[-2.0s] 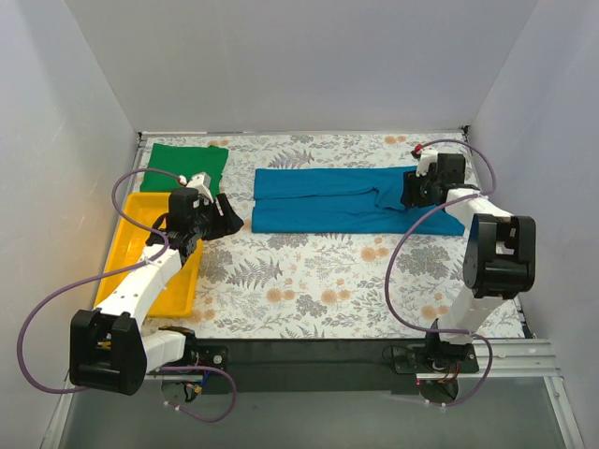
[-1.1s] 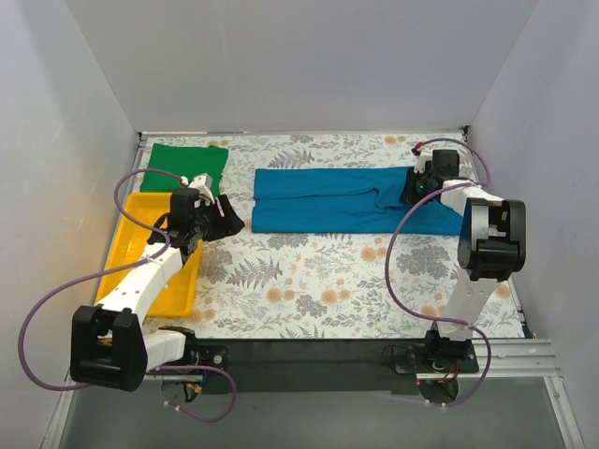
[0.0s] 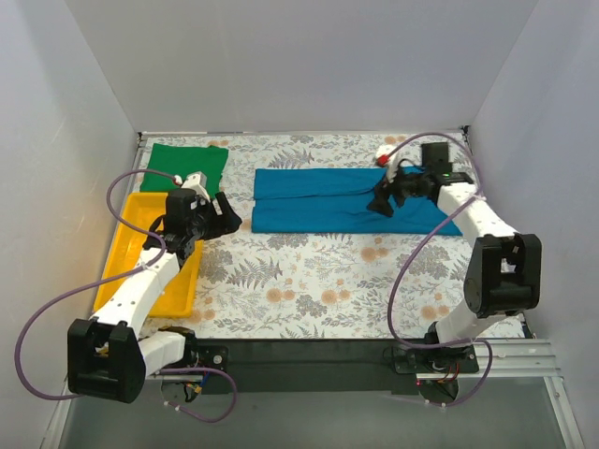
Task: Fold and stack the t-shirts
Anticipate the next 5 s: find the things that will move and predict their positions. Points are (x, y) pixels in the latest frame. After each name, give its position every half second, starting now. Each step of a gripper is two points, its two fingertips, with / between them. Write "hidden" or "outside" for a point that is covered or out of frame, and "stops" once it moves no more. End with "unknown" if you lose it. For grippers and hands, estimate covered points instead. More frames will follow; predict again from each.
teal t-shirt: (359, 199) (359, 199) (359, 199) (358, 214) (356, 226) (354, 234) (354, 234) (315, 232) (295, 230) (294, 230) (305, 227)
robot's left gripper: (219, 226)/(240, 220) (204, 217)/(227, 210) (196, 216)/(220, 208) (214, 212)/(236, 207) (277, 195)/(292, 193) (323, 202)/(334, 202) (334, 205)/(335, 205) (293, 203)/(295, 203) (250, 209)/(266, 203) (212, 200)/(235, 195) (216, 213)/(238, 208)
robot's right gripper: (365, 208)/(374, 188) (296, 249)/(292, 228) (291, 231)/(290, 223) (307, 265)/(307, 265) (350, 261)/(350, 229) (403, 238)/(426, 223) (402, 238)/(424, 225) (410, 234)/(435, 228) (385, 204)/(405, 206) (365, 194)/(373, 198) (376, 193)/(376, 193)

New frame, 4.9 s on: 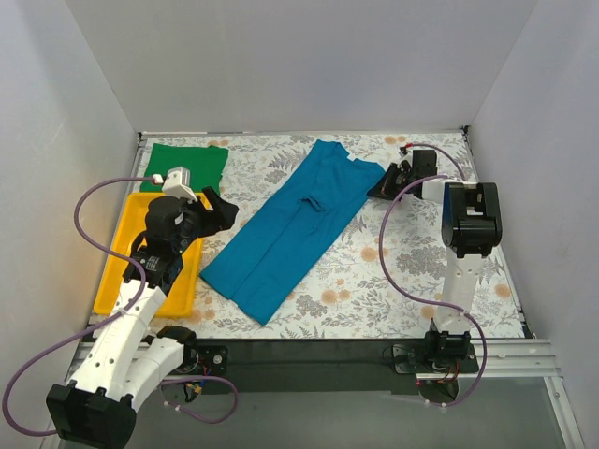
teal t-shirt: (294, 230) (325, 221) (338, 217) stops
robot's left gripper: (214, 212)/(237, 206) (228, 221)/(249, 216) (244, 246)/(264, 240) (248, 252)/(266, 248) (249, 255)/(265, 252) (258, 258)/(265, 257) (262, 259)/(263, 259) (262, 267)/(266, 265) (256, 265)/(266, 262) (276, 284)/(286, 282) (299, 303)/(311, 304)
robot's right gripper: (370, 193)/(370, 193) (412, 179)/(420, 183) (376, 247)/(384, 232) (328, 301)/(318, 274) (311, 311)/(304, 287) (313, 301)/(311, 290) (324, 305)/(323, 302) (341, 323)/(333, 301) (368, 256)/(379, 246) (388, 221)/(398, 226) (395, 203)/(403, 209)

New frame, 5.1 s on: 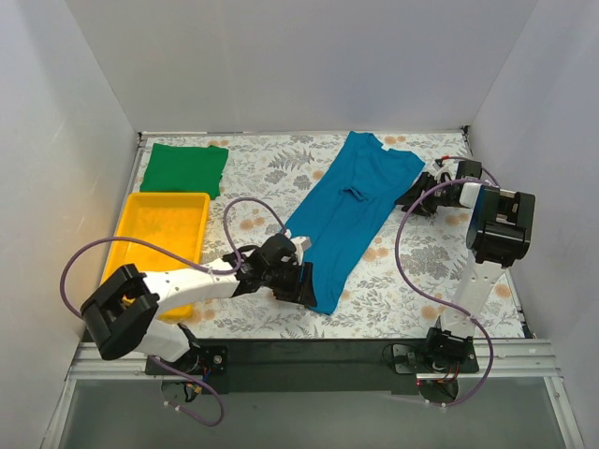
teal t-shirt: (340, 221) (340, 221) (340, 221) (340, 221) (340, 221) (341, 222) (343, 224) (345, 224) (345, 224) (345, 224) (322, 237)
robot's left gripper: (304, 303)/(316, 305) (324, 307)/(334, 311) (326, 309)/(331, 311) (327, 310)/(329, 311) (328, 311)/(330, 312) (326, 313)/(328, 314) (327, 319)/(330, 321) (319, 282)/(337, 290) (304, 207)/(317, 204) (318, 201)/(319, 201) (283, 221)/(285, 220)
robot's right gripper: (396, 202)/(403, 209) (397, 202)/(403, 209) (397, 201)/(403, 208) (400, 196)/(404, 201) (400, 193)/(403, 196) (402, 194)/(402, 194) (405, 194)/(405, 194) (411, 187)/(416, 190) (410, 210)/(423, 210) (406, 225)/(419, 223) (404, 232)/(417, 229)

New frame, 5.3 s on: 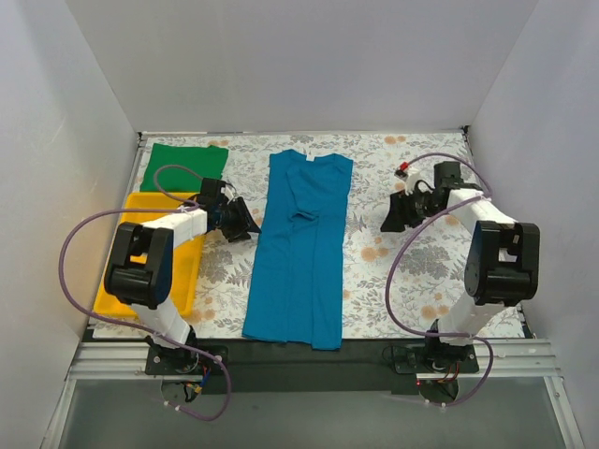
teal t-shirt: (299, 249) (299, 249) (298, 244) (294, 237) stops
robot's left gripper: (251, 237)/(261, 231) (256, 203)/(270, 194) (272, 182)/(278, 177) (268, 172)/(269, 171) (250, 179)/(261, 170) (230, 238)/(244, 227) (236, 298)/(245, 281) (239, 326)/(252, 312) (240, 321)/(251, 310) (244, 320)/(251, 312) (250, 317)/(253, 314)
robot's right gripper: (381, 229)/(392, 223) (351, 191)/(363, 190) (345, 181)/(355, 184) (345, 179)/(354, 182) (348, 204)/(357, 201) (336, 285)/(330, 253) (325, 311)/(313, 280) (327, 316)/(313, 285) (326, 329)/(308, 300) (325, 340)/(308, 318) (321, 330)/(315, 320)

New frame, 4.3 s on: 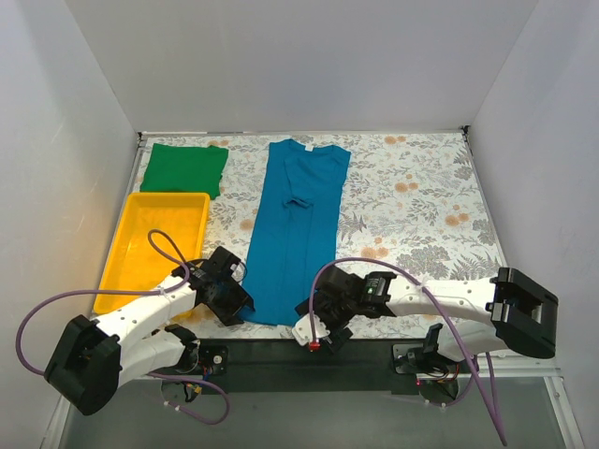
teal t-shirt: (294, 236) (295, 236) (296, 234) (297, 221) (298, 209) (299, 203) (299, 198) stops
robot's left gripper: (242, 321)/(252, 310) (248, 318)/(252, 314) (254, 314)/(256, 312) (257, 306)/(259, 304) (262, 242)/(263, 240) (271, 215)/(272, 213) (270, 204)/(271, 202) (271, 200)/(272, 198) (272, 199)/(273, 197) (271, 198)/(272, 197) (262, 188)/(270, 175)
robot's right gripper: (324, 340)/(305, 315) (324, 334)/(313, 318) (316, 323)/(316, 323) (322, 300)/(322, 300) (325, 255)/(325, 255) (328, 222)/(328, 222) (327, 208)/(327, 208) (327, 202)/(327, 202) (327, 201)/(327, 201) (327, 198)/(327, 198) (328, 187)/(338, 171)

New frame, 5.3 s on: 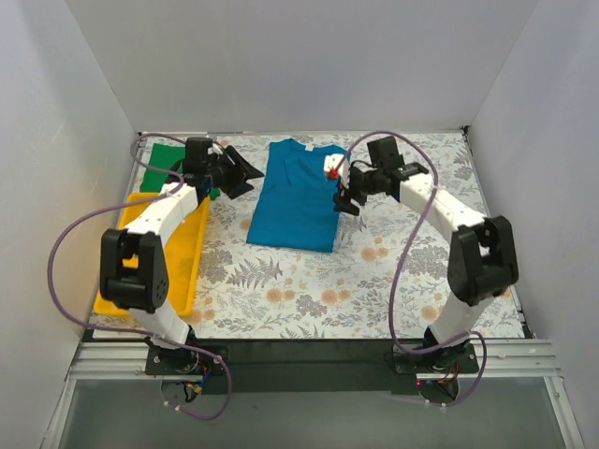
teal t-shirt: (299, 195) (299, 195) (299, 195) (299, 195) (314, 257) (316, 249) (325, 240) (328, 237) stops
robot's left gripper: (253, 188)/(263, 176) (249, 253)/(260, 239) (250, 247)/(259, 233) (255, 237)/(256, 235) (256, 282)/(257, 280) (264, 256)/(265, 254) (299, 200)/(300, 198) (305, 197)/(306, 195) (301, 185)/(312, 174) (260, 168)/(277, 162) (255, 232)/(271, 229)
robot's right gripper: (332, 211)/(335, 189) (325, 262)/(322, 239) (323, 254)/(323, 233) (321, 244)/(321, 243) (327, 319)/(327, 319) (337, 278)/(337, 278) (361, 229)/(361, 229) (364, 224)/(364, 224) (369, 219)/(380, 206) (373, 235)/(385, 227) (364, 249)/(377, 251)

